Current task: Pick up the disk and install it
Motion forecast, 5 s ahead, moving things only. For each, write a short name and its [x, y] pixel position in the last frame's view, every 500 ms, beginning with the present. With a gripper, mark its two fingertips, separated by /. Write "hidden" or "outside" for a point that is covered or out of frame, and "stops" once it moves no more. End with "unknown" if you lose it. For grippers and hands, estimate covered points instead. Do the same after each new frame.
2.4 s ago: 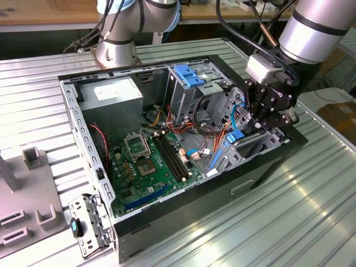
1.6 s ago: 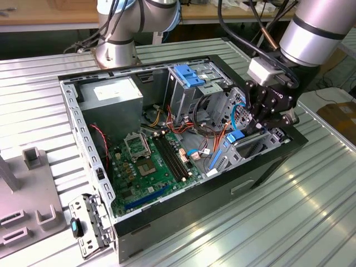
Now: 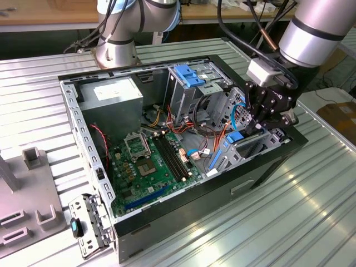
gripper: [253, 130]/[253, 130] [253, 130]/[253, 130] [253, 130]/[253, 130] [255, 126]/[255, 127] [263, 117]/[263, 117] [265, 115]/[265, 115] [270, 114]/[270, 114] [274, 111]/[275, 111] [276, 108]/[276, 108] stops

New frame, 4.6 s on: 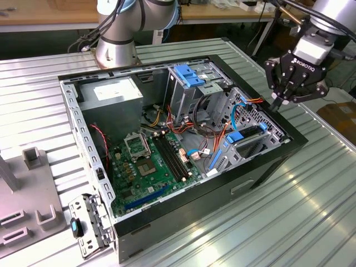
gripper: [276, 108]/[276, 108] [275, 107]/[276, 108] [275, 107]/[276, 107] [275, 107]/[276, 107] [272, 104]/[272, 104] [269, 101]/[271, 101] [265, 99]/[274, 100] [262, 98]/[271, 99] [258, 92]/[267, 93] [259, 93]/[268, 94] [259, 95]/[268, 95]

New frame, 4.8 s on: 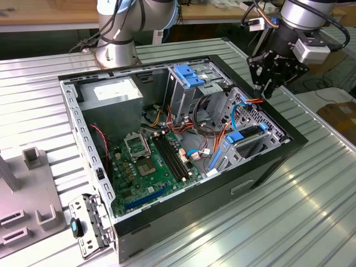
black SATA power connector: [265, 102] [265, 102] [265, 102] [264, 102] [264, 102] [264, 102] [265, 101] [265, 102] [264, 103] [259, 105] [257, 107]
gripper: [259, 95]/[267, 95] [261, 97]/[269, 97] [260, 98]/[269, 98] [261, 98]/[269, 98] [264, 98]/[266, 98] [265, 96]/[268, 96] [265, 96]/[268, 97] [265, 97]/[268, 98] [265, 98]/[268, 99] [259, 101]/[262, 102] [259, 102]/[262, 103]

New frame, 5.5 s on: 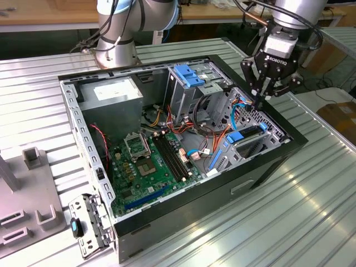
black SATA power connector: [255, 108] [253, 108] [252, 109] [251, 110] [251, 112] [252, 114] [252, 116] [253, 118] [253, 119] stops
gripper: [258, 103]/[261, 105] [256, 105]/[259, 106] [255, 107]/[257, 108] [254, 107]/[256, 109] [258, 112]/[260, 113] [257, 114]/[259, 115] [257, 115]/[259, 117] [256, 116]/[258, 118] [258, 119]/[260, 121] stops

